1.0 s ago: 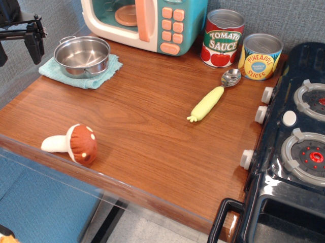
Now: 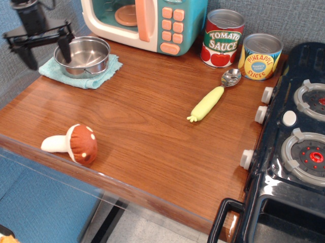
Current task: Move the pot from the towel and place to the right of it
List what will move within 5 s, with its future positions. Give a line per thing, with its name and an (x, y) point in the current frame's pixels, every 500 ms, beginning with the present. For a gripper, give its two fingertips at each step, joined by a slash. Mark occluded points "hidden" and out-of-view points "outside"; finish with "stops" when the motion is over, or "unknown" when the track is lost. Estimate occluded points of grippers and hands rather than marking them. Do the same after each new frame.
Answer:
small steel pot: (82, 57) (82, 57) (81, 57) (81, 57) (81, 57) (81, 57) (83, 56) (97, 59) (126, 75) (134, 83) (137, 86)
black robot gripper: (35, 70)/(69, 62) (59, 66)/(91, 60) (61, 62)/(93, 56) (47, 44)/(80, 36) (35, 51)/(68, 43) (43, 62)/(69, 57) (54, 65)/(63, 63) (68, 60)/(75, 59) (93, 72)/(101, 70) (102, 84)/(109, 83) (95, 69)/(119, 69)

